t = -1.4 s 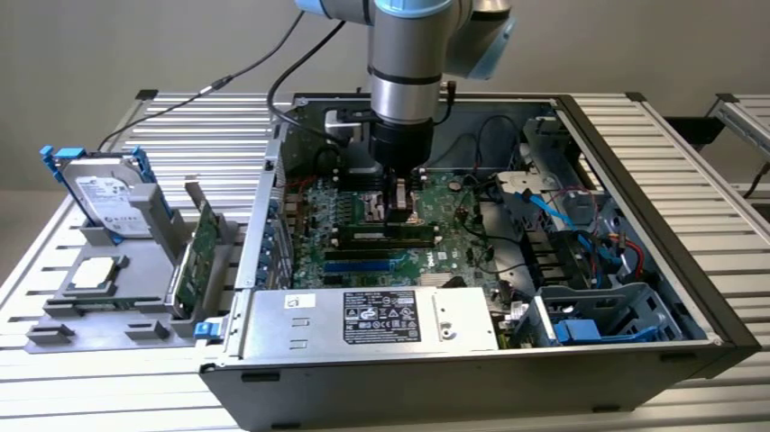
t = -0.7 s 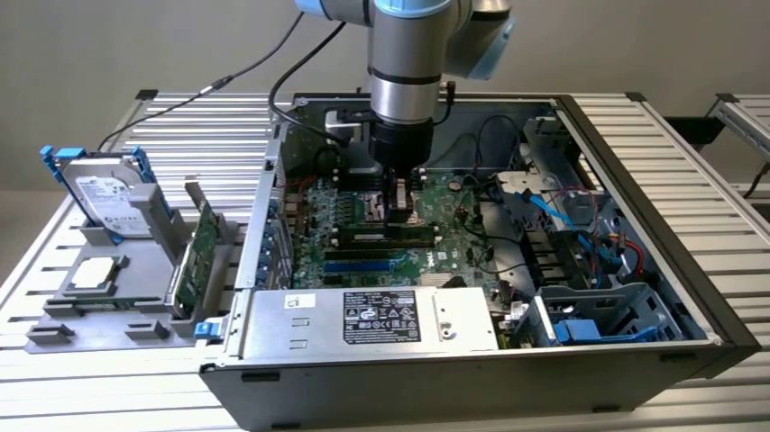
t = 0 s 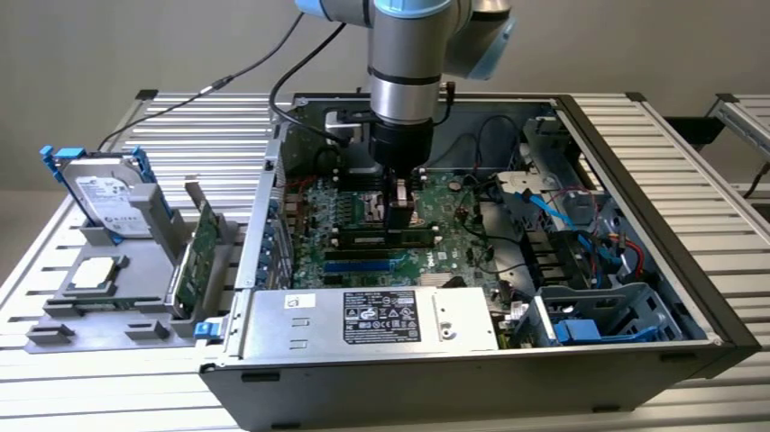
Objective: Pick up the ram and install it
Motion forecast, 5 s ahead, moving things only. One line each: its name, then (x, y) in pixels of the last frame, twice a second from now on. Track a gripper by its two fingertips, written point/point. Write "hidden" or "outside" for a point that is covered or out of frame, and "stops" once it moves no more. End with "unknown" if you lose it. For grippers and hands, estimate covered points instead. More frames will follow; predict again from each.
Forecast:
gripper: (390, 228)/(392, 240) (390, 225)/(392, 240) (389, 219)/(392, 235) (390, 216)/(392, 230) stops

